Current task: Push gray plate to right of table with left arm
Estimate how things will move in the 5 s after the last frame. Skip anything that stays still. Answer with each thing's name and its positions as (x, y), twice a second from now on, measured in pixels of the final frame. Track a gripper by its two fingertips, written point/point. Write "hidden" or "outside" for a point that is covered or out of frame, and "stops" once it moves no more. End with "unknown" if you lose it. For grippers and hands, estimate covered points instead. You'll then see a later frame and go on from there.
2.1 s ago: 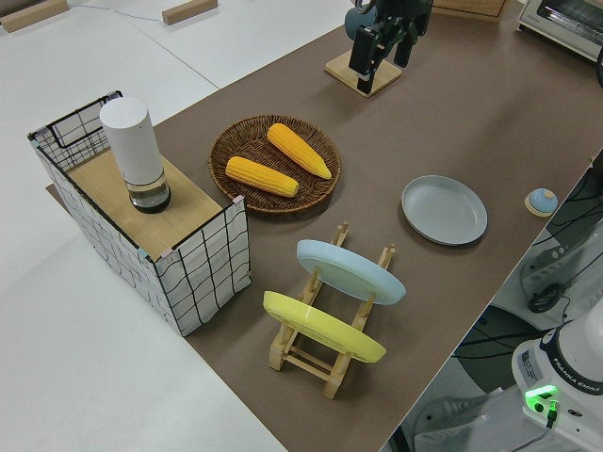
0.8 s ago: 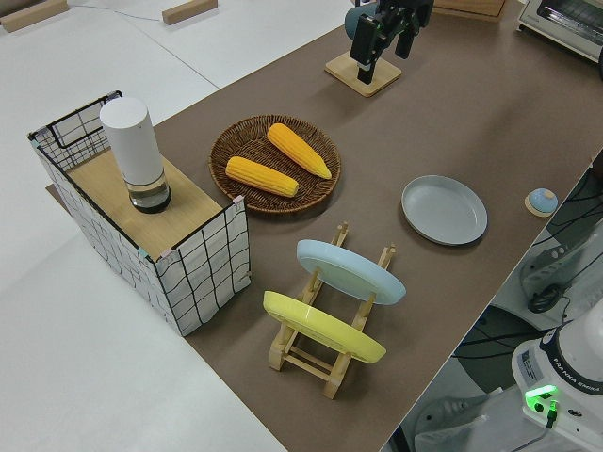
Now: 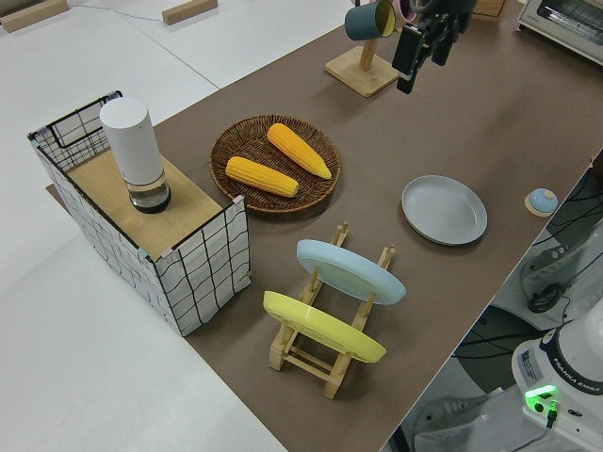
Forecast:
gray plate: (444, 210) (444, 210) (444, 210) (444, 210) (444, 210) (444, 210) (444, 210) (442, 207) (439, 202) (436, 198) (440, 186)
black robot gripper: (404, 91)/(438, 64) (408, 129)/(441, 100) (413, 168)/(444, 136) (415, 198)/(445, 165) (412, 212)/(441, 179) (405, 224)/(434, 191) (401, 232)/(430, 199) (402, 234)/(426, 206) (406, 231)/(421, 213) (411, 228)/(416, 219) (420, 215)/(423, 209)

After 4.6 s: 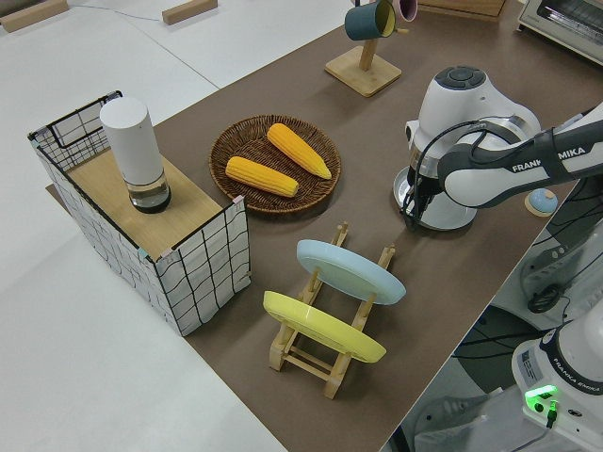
gray plate: (435, 197) (441, 184) (447, 171) (456, 157) (469, 143) (482, 129) (488, 119) (494, 108) (495, 105) stops
black robot gripper: (412, 227)/(416, 220) (422, 212)/(425, 207) (432, 198)/(435, 193) (444, 183)/(446, 179) (460, 168)/(462, 164) (476, 154)/(479, 149) (483, 143)/(486, 138) (490, 133)/(493, 128) (493, 131)/(496, 124) (493, 130)/(498, 121) (491, 125)/(498, 111)

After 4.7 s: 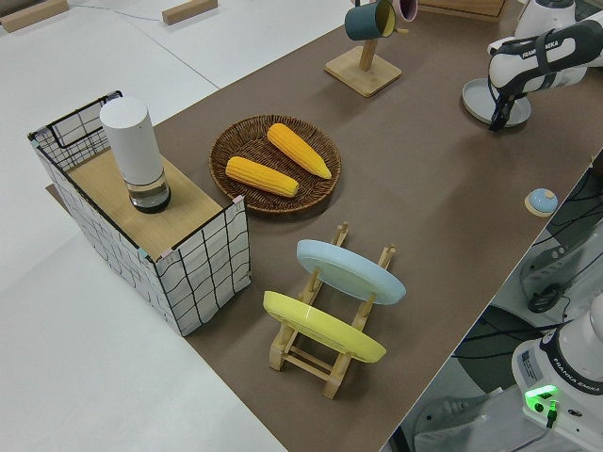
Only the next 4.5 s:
black robot gripper: (494, 130)/(498, 120) (489, 122)/(498, 106) (485, 114)/(497, 93) (476, 107)/(492, 81) (451, 102)/(472, 77) (426, 97)/(452, 73) (403, 93)/(434, 69) (388, 92)/(422, 67) (373, 91)/(410, 65) (369, 91)/(410, 67)

